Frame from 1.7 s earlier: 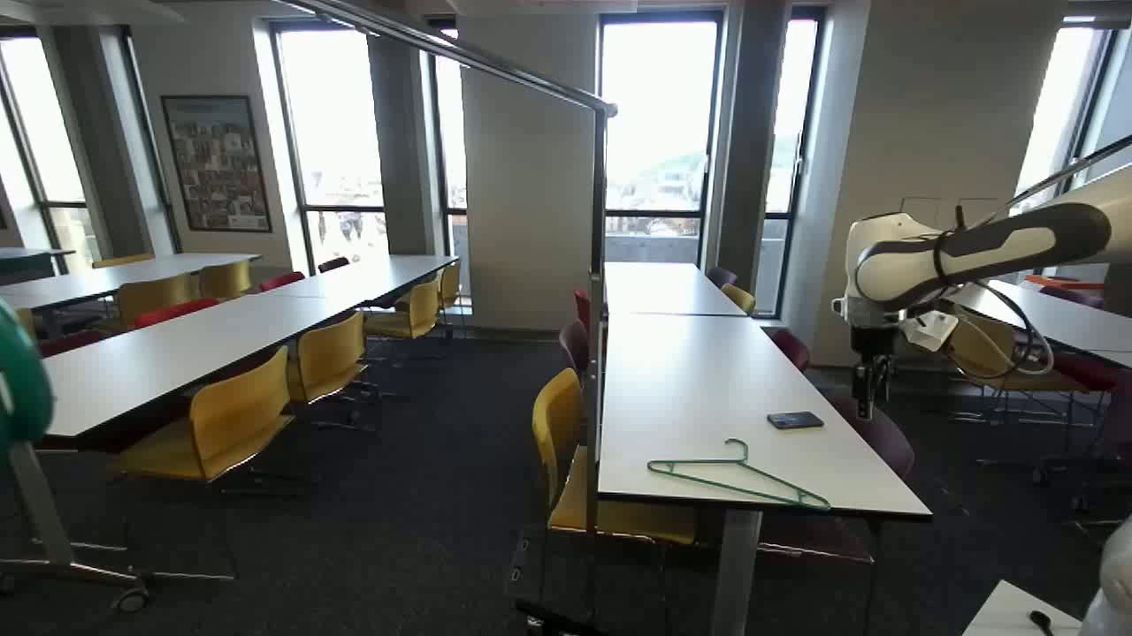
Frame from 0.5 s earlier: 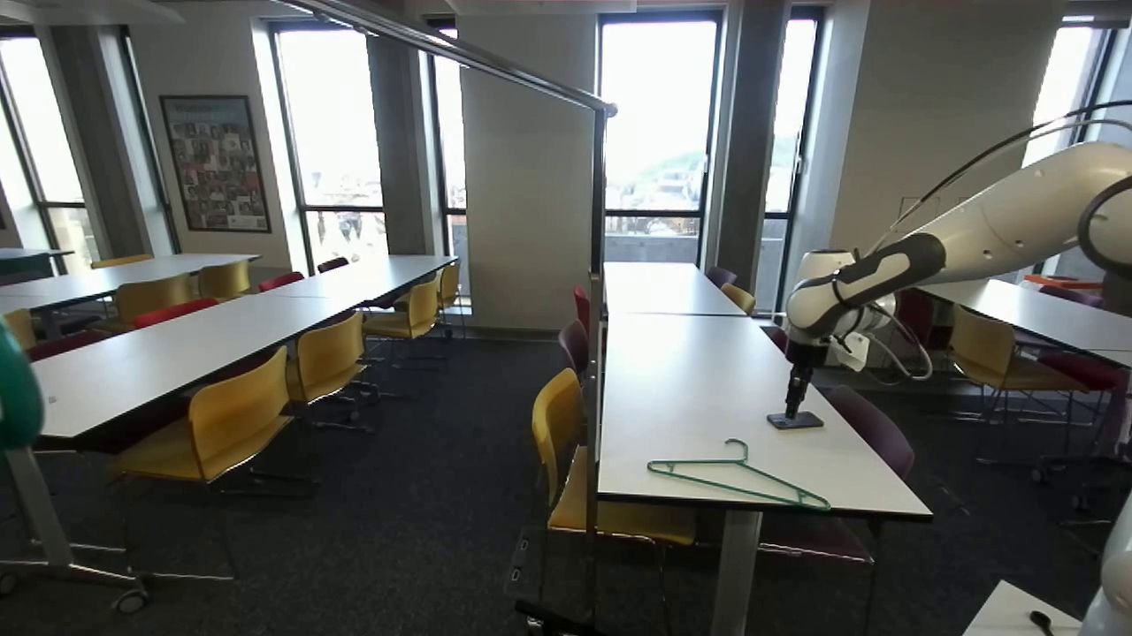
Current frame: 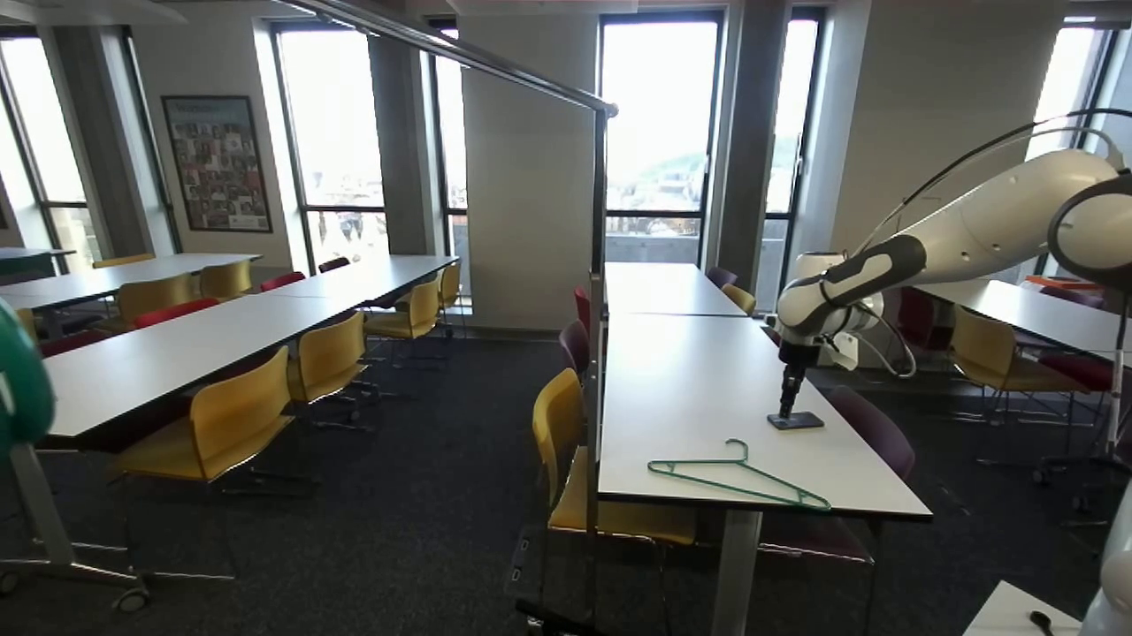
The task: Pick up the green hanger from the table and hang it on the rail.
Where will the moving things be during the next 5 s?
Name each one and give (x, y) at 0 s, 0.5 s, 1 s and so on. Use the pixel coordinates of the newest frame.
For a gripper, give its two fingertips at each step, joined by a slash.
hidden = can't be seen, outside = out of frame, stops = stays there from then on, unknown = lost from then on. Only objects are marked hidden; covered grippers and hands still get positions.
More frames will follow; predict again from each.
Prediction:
gripper: (789, 399)/(784, 417) (785, 403)/(780, 421) (766, 443)/(761, 461) (760, 452)/(756, 470) (761, 455)/(757, 474) (755, 455)/(752, 475) (740, 462)/(737, 484) (737, 476)/(735, 497) (742, 477)/(740, 498) (748, 483)/(746, 495) (747, 488)/(747, 488)

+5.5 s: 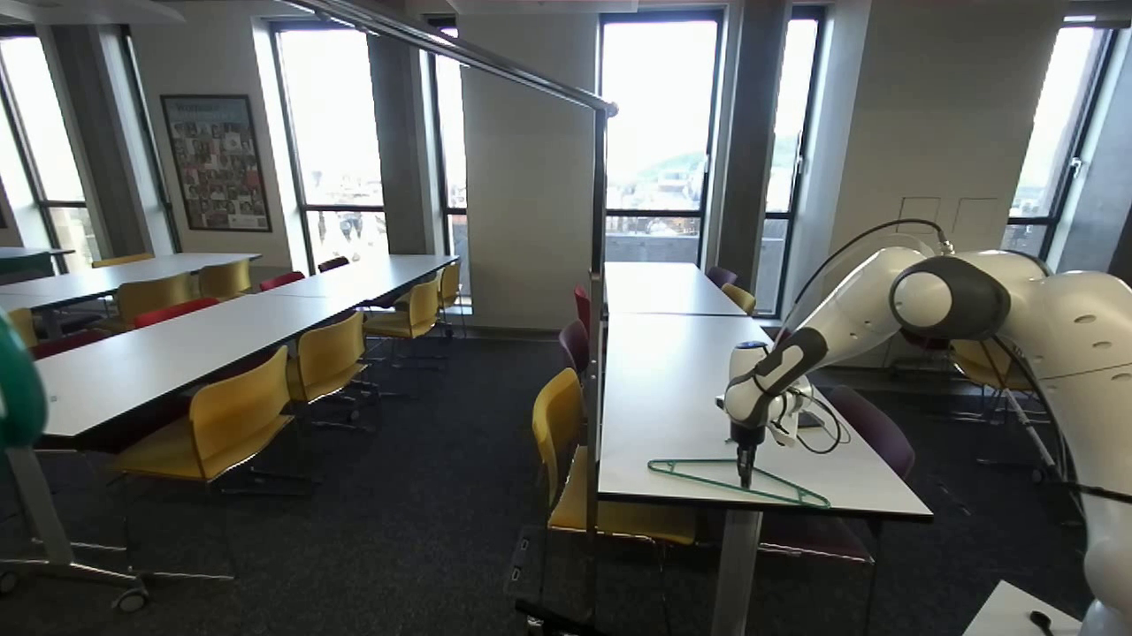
green hanger: (739, 473) (739, 473) (739, 473) (740, 474) (742, 465) (733, 420) (719, 381) (715, 346) (721, 303) (723, 261) (723, 230)
gripper: (746, 483)/(745, 487) (747, 477)/(744, 491) (748, 484)/(746, 496) (747, 489)/(746, 492) (747, 484)/(746, 486) (739, 440)/(738, 443) (719, 404)/(719, 408) (716, 392)/(715, 396) (724, 349)/(723, 353) (727, 303)/(726, 308) (725, 270)/(723, 275)

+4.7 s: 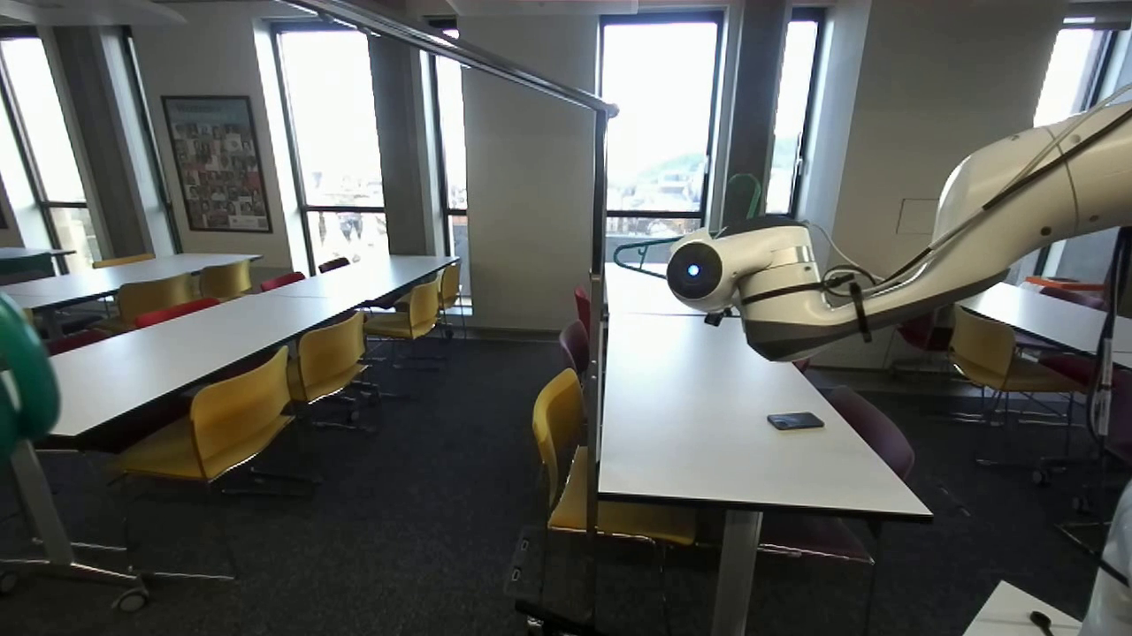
green hanger: (723, 247) (723, 223) (723, 224) (700, 185) (669, 134) (650, 138) (632, 151) (615, 163) (613, 166) stops
gripper: (726, 291)/(725, 296) (724, 270)/(723, 274) (724, 270)/(723, 274) (703, 233)/(702, 238) (679, 167)/(679, 172) (660, 162)/(661, 167) (646, 167)/(648, 172) (632, 180)/(634, 184) (628, 184)/(630, 188) (626, 187)/(628, 191) (617, 181)/(627, 208)

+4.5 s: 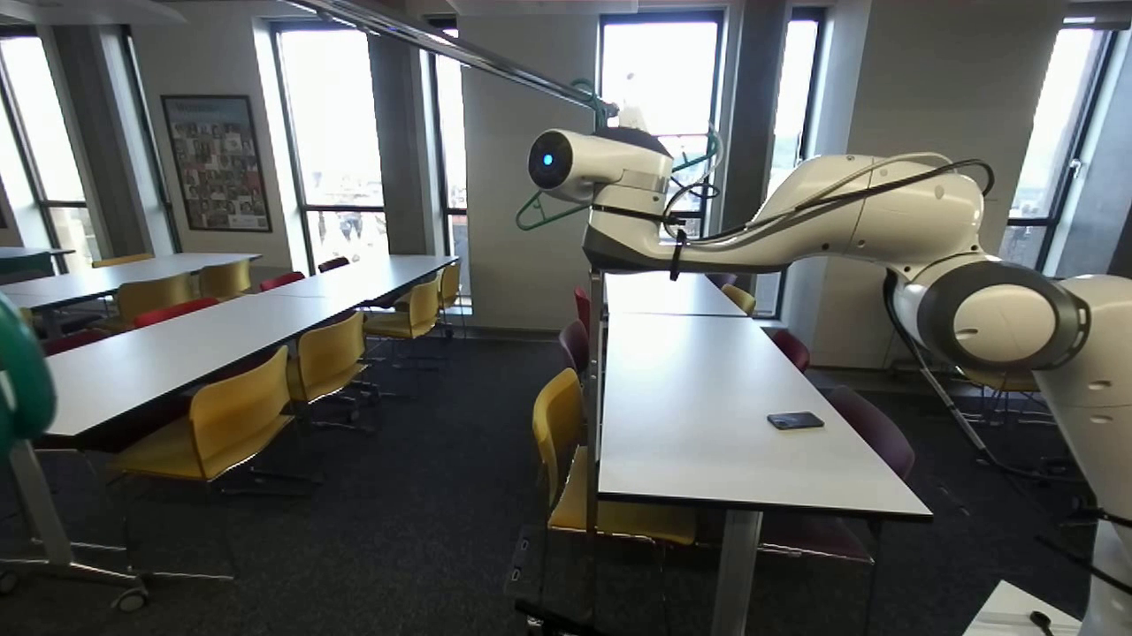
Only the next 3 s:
gripper: (627, 186)/(628, 190) (618, 182)/(628, 208) (602, 165)/(604, 212) (584, 181)/(569, 228) (572, 241)/(546, 276) (594, 336)/(564, 354) (656, 384)/(625, 399)

